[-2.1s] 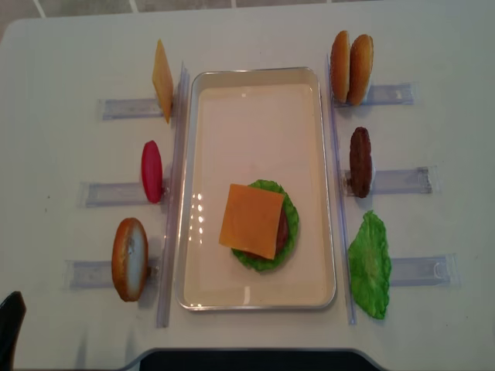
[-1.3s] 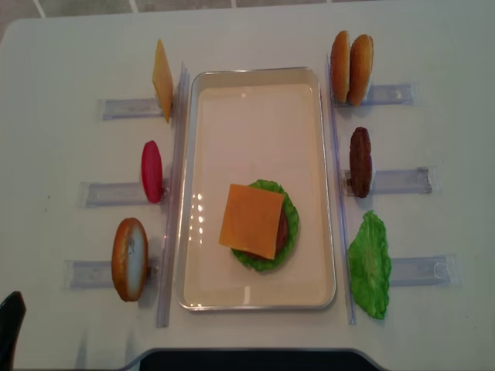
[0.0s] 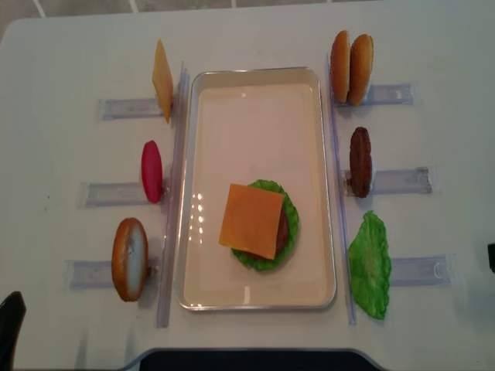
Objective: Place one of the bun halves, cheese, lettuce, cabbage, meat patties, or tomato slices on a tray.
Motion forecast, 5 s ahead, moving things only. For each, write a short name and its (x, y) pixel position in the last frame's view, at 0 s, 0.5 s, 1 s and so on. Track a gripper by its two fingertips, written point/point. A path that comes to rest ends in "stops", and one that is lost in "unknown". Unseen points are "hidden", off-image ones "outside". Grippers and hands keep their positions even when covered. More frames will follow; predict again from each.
right black gripper: (489, 254)/(493, 271) (468, 90)/(472, 120) (451, 19)/(484, 2) (422, 11)/(467, 13) (388, 18)/(432, 23) (339, 33)/(383, 38) (324, 34)/(368, 40) (328, 28)/(370, 36) (318, 43)/(359, 51) (317, 44)/(358, 51) (315, 48)/(354, 52)

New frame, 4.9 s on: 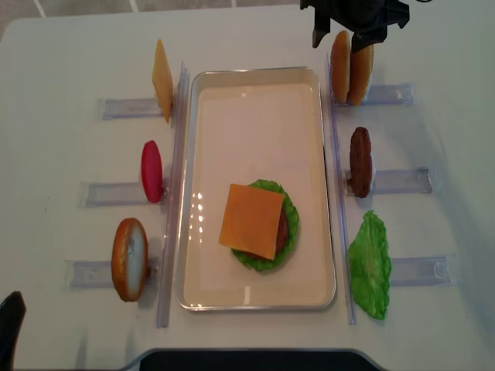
sesame top bun half: (340, 66) (340, 66) (340, 66) (340, 66) (340, 66) (341, 67) (342, 67) (342, 61) (340, 43) (317, 56) (291, 107)
right black gripper: (315, 47)/(353, 52) (318, 53)/(356, 56) (319, 57)/(356, 59) (320, 59)/(357, 60) (321, 59)/(358, 60) (326, 62)/(358, 61) (337, 65)/(354, 63) (338, 57)/(355, 55) (336, 34)/(354, 35) (316, 45)/(336, 48) (294, 97)/(310, 102)

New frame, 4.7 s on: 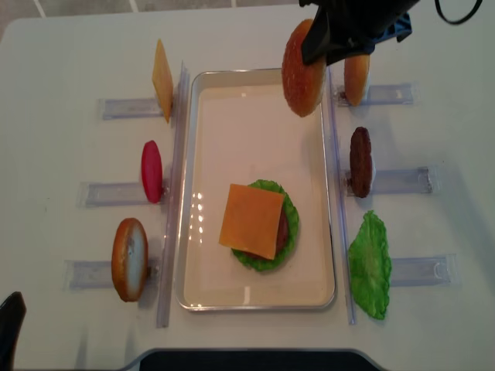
sesame top bun half: (304, 68) (283, 129) (265, 181) (256, 204) (250, 210) (248, 212) (248, 215) (250, 216) (256, 220) stops
right black gripper: (305, 57)/(325, 60) (288, 119)/(302, 125) (274, 172)/(282, 180) (264, 195)/(273, 201) (258, 200)/(268, 206) (256, 202)/(266, 209) (257, 205)/(267, 211) (260, 203)/(271, 211) (270, 198)/(284, 204) (302, 176)/(314, 182) (392, 151)/(398, 162)

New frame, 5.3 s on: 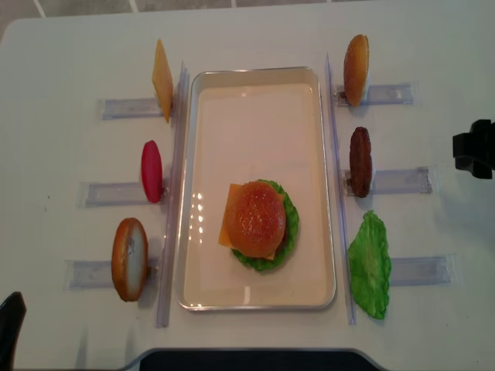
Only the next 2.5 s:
right black gripper: (454, 145)/(456, 162) (473, 189)/(484, 210) outside outside outside outside

